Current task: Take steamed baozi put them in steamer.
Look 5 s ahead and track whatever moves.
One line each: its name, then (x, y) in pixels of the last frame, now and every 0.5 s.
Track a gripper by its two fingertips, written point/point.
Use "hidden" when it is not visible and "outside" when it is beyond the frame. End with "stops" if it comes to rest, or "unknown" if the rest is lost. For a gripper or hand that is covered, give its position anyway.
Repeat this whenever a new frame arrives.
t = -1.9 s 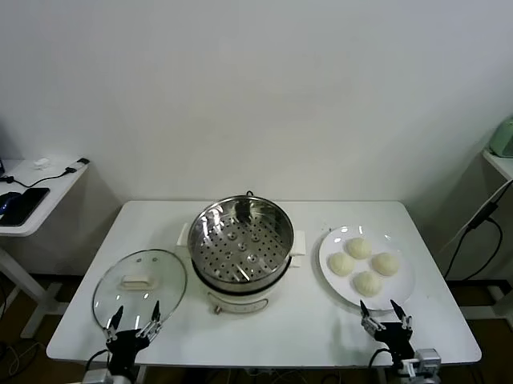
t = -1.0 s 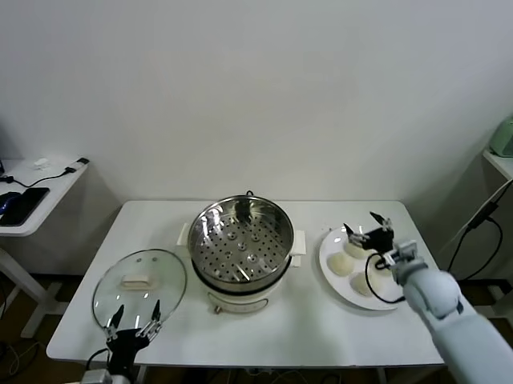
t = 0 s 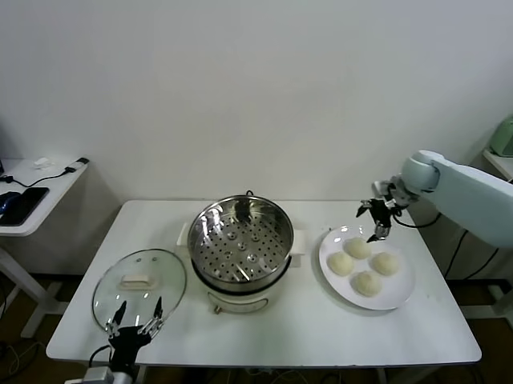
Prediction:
white baozi: (358, 248) (358, 248) (356, 248) (352, 241) (334, 212) (295, 190) (252, 221) (248, 221) stops
robot's left gripper: (124, 302)/(158, 297) (125, 305)/(159, 301) (127, 309)/(161, 305) (130, 309)/(164, 305) (131, 307)/(165, 303) (131, 304)/(165, 301) (131, 305)/(165, 302) stops
robot's right gripper: (362, 221)/(372, 246) (365, 232)/(373, 256) (359, 237)/(363, 261) (360, 240)/(363, 257) (345, 211)/(351, 228) (277, 190)/(293, 206) (243, 216)/(264, 222) (241, 219)/(261, 223) (235, 219)/(261, 224) (239, 204)/(268, 213) (308, 196)/(329, 218)

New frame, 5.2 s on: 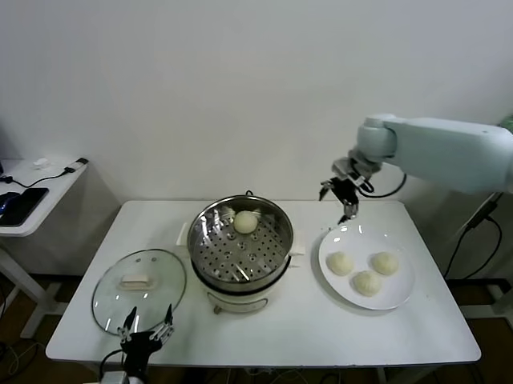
white baozi: (341, 263) (341, 263) (340, 263) (323, 253) (296, 235) (268, 217) (242, 221) (216, 238) (211, 242) stops
robot's left gripper: (135, 307)/(169, 304) (135, 309)/(169, 306) (135, 310)/(168, 308) (134, 309)/(168, 307) (134, 307)/(168, 305) (140, 298)/(174, 296) (141, 293)/(176, 291) (143, 290)/(177, 289) (142, 290)/(176, 289) stops
robot's right gripper: (331, 208)/(347, 232) (345, 238)/(353, 263) (344, 251)/(349, 276) (343, 255)/(345, 270) (343, 240)/(345, 252) (284, 201)/(286, 215) (224, 223)/(225, 238) (215, 234)/(216, 248) (219, 224)/(221, 251) (280, 201)/(288, 229) (359, 225)/(368, 253)

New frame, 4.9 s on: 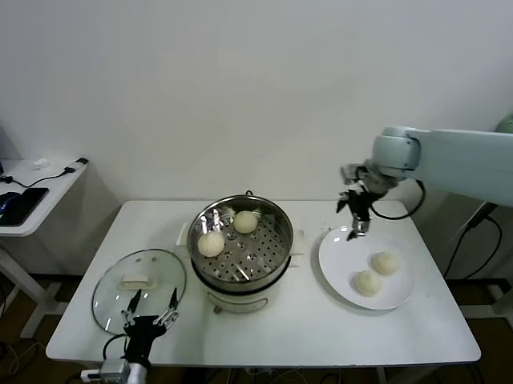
white baozi: (367, 283) (367, 283) (367, 283) (367, 283) (357, 265) (333, 222) (254, 228) (236, 265) stops
robot's left gripper: (139, 289)/(174, 288) (138, 295)/(172, 293) (136, 299)/(171, 297) (138, 300)/(172, 298) (139, 298)/(173, 297) (138, 296)/(173, 295) (137, 298)/(172, 297) (134, 300)/(170, 299) stops
robot's right gripper: (348, 218)/(357, 246) (373, 253)/(382, 281) (370, 266)/(378, 293) (368, 272)/(374, 294) (370, 272)/(375, 289) (326, 211)/(335, 227) (248, 225)/(267, 236) (230, 260)/(251, 264) (227, 267)/(252, 269) (228, 242)/(261, 249) (315, 193)/(337, 215)

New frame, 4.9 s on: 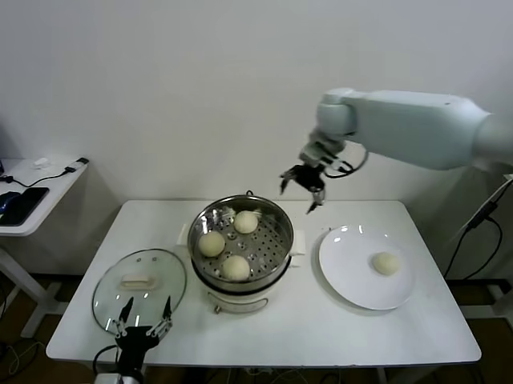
white baozi: (386, 263) (386, 263) (386, 263) (386, 263) (380, 255) (367, 234) (337, 229) (296, 234) (263, 239) (263, 243) (263, 246)
robot's left gripper: (131, 298)/(167, 297) (132, 304)/(168, 302) (131, 308)/(167, 307) (132, 309)/(168, 308) (131, 309)/(167, 308) (131, 307)/(167, 305) (135, 299)/(171, 298) (136, 298)/(172, 297) (135, 296)/(171, 295) (135, 296)/(171, 294) (133, 290)/(169, 288)
robot's right gripper: (293, 194)/(318, 215) (373, 216)/(388, 243) (392, 240)/(403, 266) (386, 251)/(393, 277) (384, 255)/(389, 274) (378, 238)/(383, 252) (316, 203)/(320, 219) (267, 220)/(271, 237) (266, 232)/(269, 248) (265, 232)/(269, 256) (261, 207)/(263, 236)

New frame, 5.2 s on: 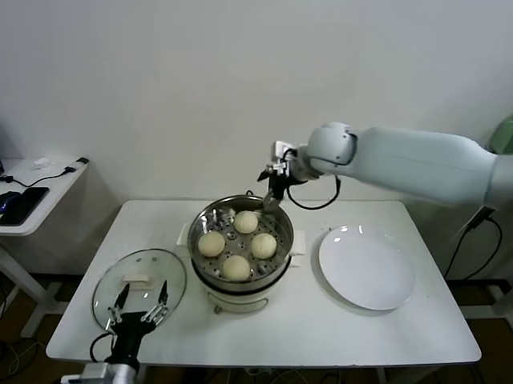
glass lid with white handle: (139, 292) (139, 292) (139, 292) (139, 292) (139, 292) (139, 292) (139, 292) (139, 292) (135, 290) (117, 274) (143, 261)
robot's left gripper: (129, 285)/(165, 282) (118, 278)/(154, 274) (113, 275)/(150, 272) (90, 269)/(130, 273) (114, 279)/(134, 294) (116, 275)/(131, 290) (121, 266)/(133, 281) (126, 269)/(132, 278) (129, 275)/(130, 276) (105, 258)/(107, 259) (108, 224)/(110, 226)
robot's right gripper: (262, 181)/(259, 210) (320, 145)/(300, 167) (378, 194)/(350, 202) (395, 261)/(366, 263) (392, 271)/(362, 272) (391, 275)/(360, 276) (391, 277)/(360, 278) (386, 278)/(356, 278) (386, 277)/(356, 277) (386, 276)/(355, 276) (381, 277)/(350, 279)

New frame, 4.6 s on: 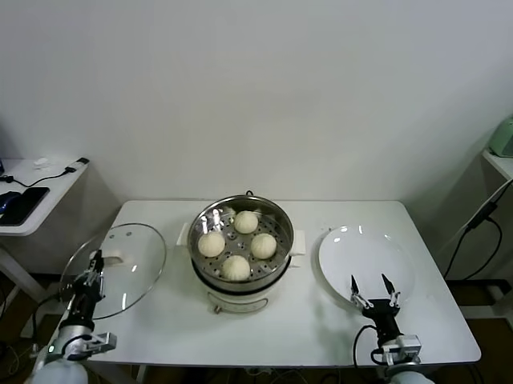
glass lid with white handle: (113, 270) (151, 258) (189, 246) (227, 234) (231, 235) (236, 236) stops
robot's left gripper: (100, 252)/(101, 254) (117, 219)/(118, 221) (169, 212)/(171, 213) (209, 208)/(210, 210) (231, 212)/(231, 214) (232, 214)/(232, 216) (231, 216)/(232, 217) (235, 216)/(239, 229) (207, 205)/(234, 225) (130, 229)/(168, 233) (112, 268)/(148, 267)
robot's right gripper: (386, 275)/(355, 276) (380, 277)/(349, 279) (376, 279)/(345, 282) (381, 282)/(349, 284) (389, 284)/(357, 286) (390, 285)/(358, 287) (389, 285)/(357, 287) (382, 284)/(350, 287) (381, 282)/(349, 284) (384, 272)/(352, 273) (385, 269)/(354, 269)

